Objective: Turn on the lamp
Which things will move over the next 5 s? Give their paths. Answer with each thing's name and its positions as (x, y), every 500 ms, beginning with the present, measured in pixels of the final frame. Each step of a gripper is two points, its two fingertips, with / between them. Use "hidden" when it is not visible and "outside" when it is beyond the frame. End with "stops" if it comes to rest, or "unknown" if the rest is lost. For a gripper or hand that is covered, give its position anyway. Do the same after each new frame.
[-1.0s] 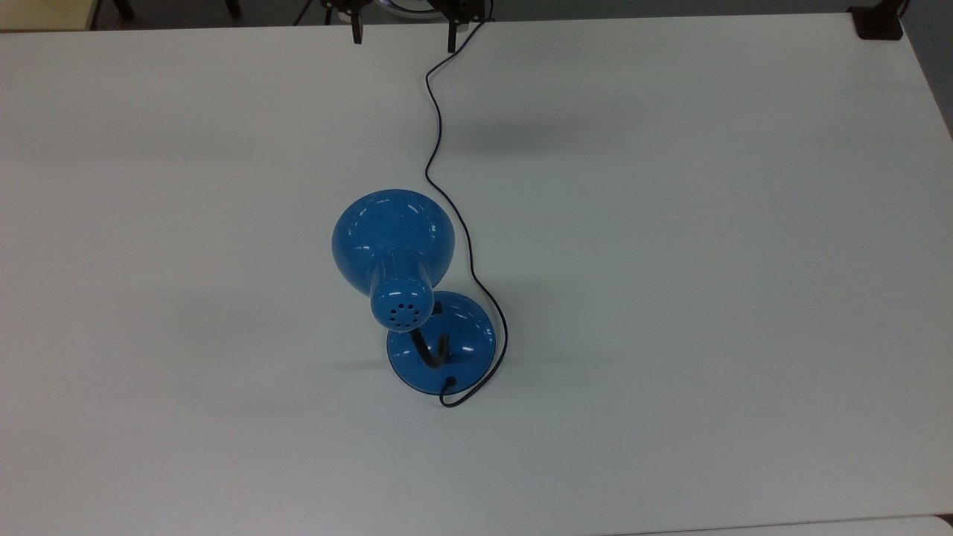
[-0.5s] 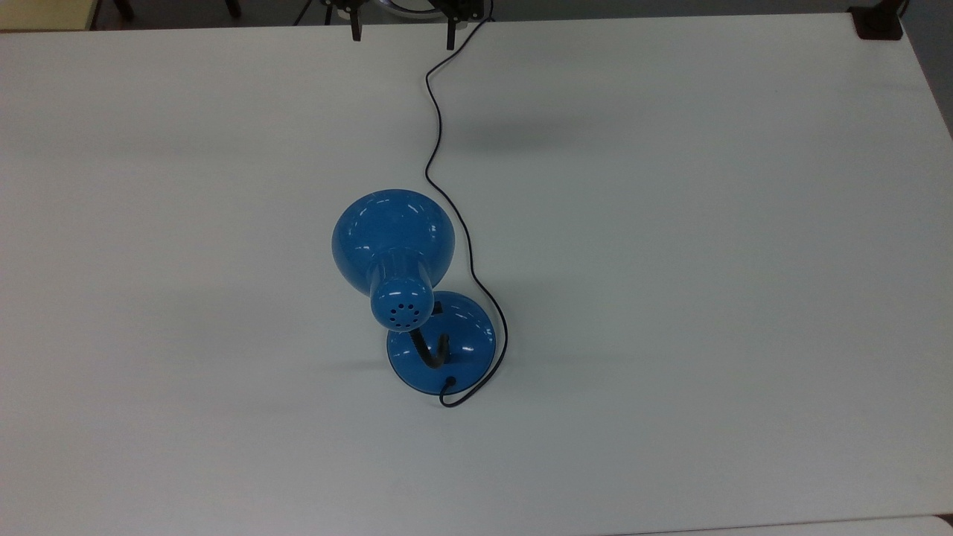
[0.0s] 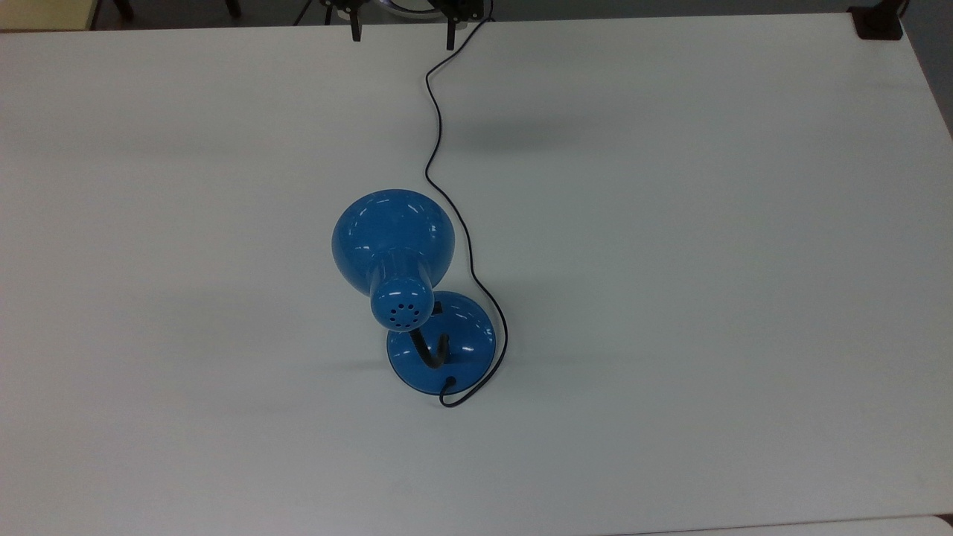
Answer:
black two-finger robot gripper: (356, 40)/(451, 49) (375, 51)/(425, 55) (389, 54)/(405, 55) (392, 55)/(401, 56) (405, 119)/(412, 121) (414, 202)/(422, 202) (417, 275)/(424, 275) (419, 297)/(426, 297) (429, 311)/(436, 311) (433, 317)/(439, 317) (422, 250)/(429, 250)

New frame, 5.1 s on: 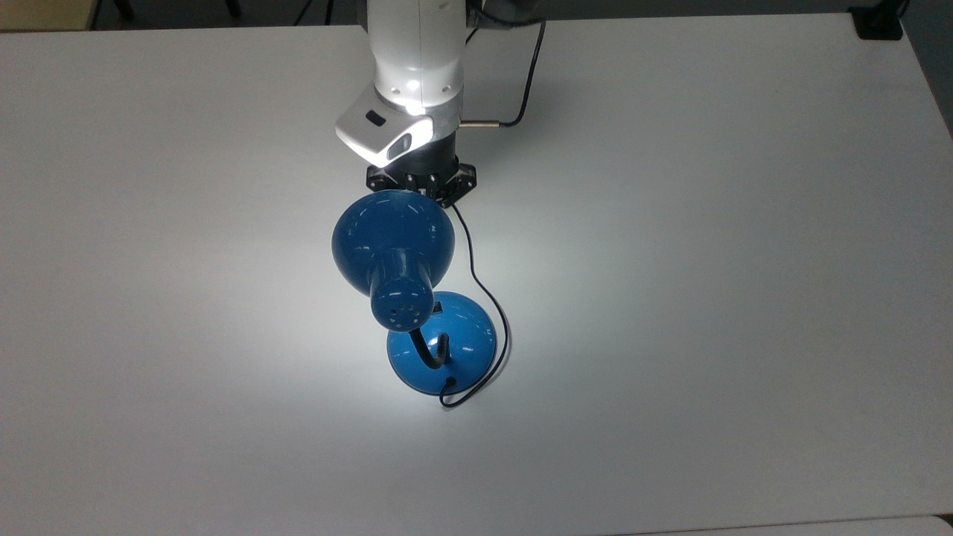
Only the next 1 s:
black two-finger robot gripper: (418, 232)/(426, 232) (401, 113)/(424, 115) (365, 56)/(436, 61)

